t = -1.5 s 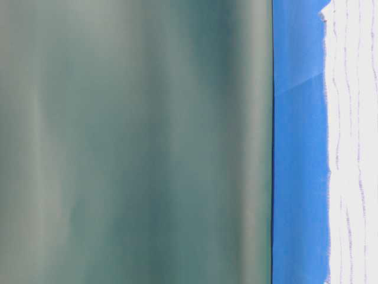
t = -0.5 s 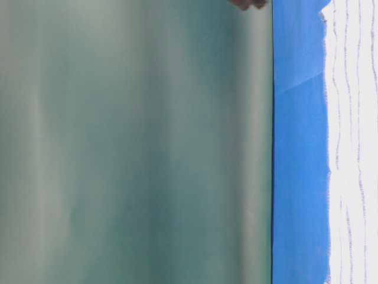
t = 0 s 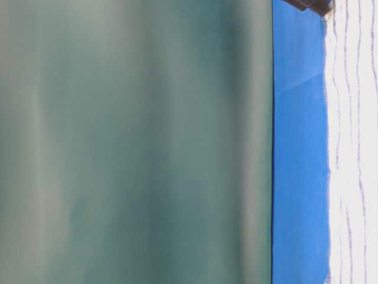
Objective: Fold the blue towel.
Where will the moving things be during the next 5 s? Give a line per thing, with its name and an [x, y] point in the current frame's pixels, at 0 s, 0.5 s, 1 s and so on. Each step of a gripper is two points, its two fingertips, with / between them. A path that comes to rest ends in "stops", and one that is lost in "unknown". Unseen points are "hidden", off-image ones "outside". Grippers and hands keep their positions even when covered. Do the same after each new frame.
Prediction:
blue and white striped towel: [353, 142] [353, 142] [352, 141] [347, 141] [327, 143] [327, 140] [359, 137] [377, 41] hidden hidden hidden
left gripper: outside outside [332, 282]/[334, 283] [322, 281]/[326, 283] outside outside outside outside outside outside outside
right gripper: [304, 9]/[326, 14] [312, 14]/[327, 16] [321, 18]/[328, 17] [314, 21]/[318, 18] [277, 14]/[282, 12] outside outside outside outside outside outside

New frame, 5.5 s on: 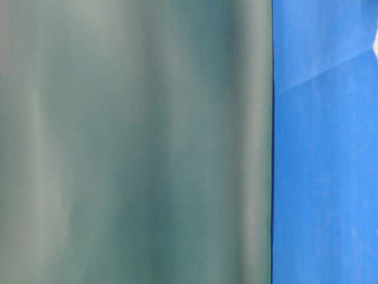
blue and white striped towel: [376, 45] [376, 46] [374, 41] [336, 111] [315, 141] [295, 148] [266, 63] [290, 39] [323, 60] [334, 103] [329, 143]
left gripper: outside outside outside outside outside [233, 224]/[239, 230] [254, 39]/[261, 43] [265, 0]/[272, 1] outside [359, 14]/[366, 18] outside
right gripper: outside outside outside outside outside [206, 20]/[210, 18] [163, 45]/[168, 42] [190, 65]/[193, 63] [215, 103]/[218, 101] [238, 141]/[242, 139] [254, 157]/[257, 155]

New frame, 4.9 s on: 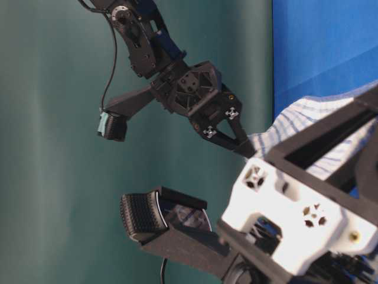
blue and white striped towel: [328, 142] [332, 149] [341, 154] [341, 154] [341, 154] [341, 154] [341, 154] [341, 154] [340, 152] [336, 151] [323, 149]
left gripper: outside outside outside outside [265, 213]/[274, 222] [252, 189]/[256, 192] [278, 186]/[281, 189] [304, 183]/[307, 186] [307, 183]/[310, 186] [296, 179]/[300, 181] [263, 171]/[267, 174]
right gripper: [251, 157]/[255, 154] [265, 160]/[268, 157] [260, 173]/[265, 171] [242, 148]/[247, 145] [234, 127]/[239, 125] [249, 120]/[254, 117] [277, 121]/[282, 118] [306, 123]/[310, 120] [307, 120]/[311, 117] [298, 119]/[303, 116] [273, 114]/[278, 110]

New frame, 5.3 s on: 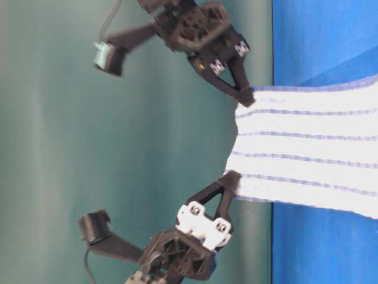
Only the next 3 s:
blue and white striped towel: [308, 147] [315, 139] [334, 131] [367, 130] [369, 144] stops
left gripper: [234, 172]/[239, 175] [266, 176]/[272, 181] [307, 179]/[316, 186] [372, 184]/[377, 189] [372, 190]/[377, 218] [313, 212]/[326, 260] outside
right gripper: [248, 106]/[253, 102] [262, 81]/[268, 77] [316, 52]/[323, 47] [376, 47]/[377, 43] [369, 54]/[377, 14] [308, 53]/[329, 12] outside

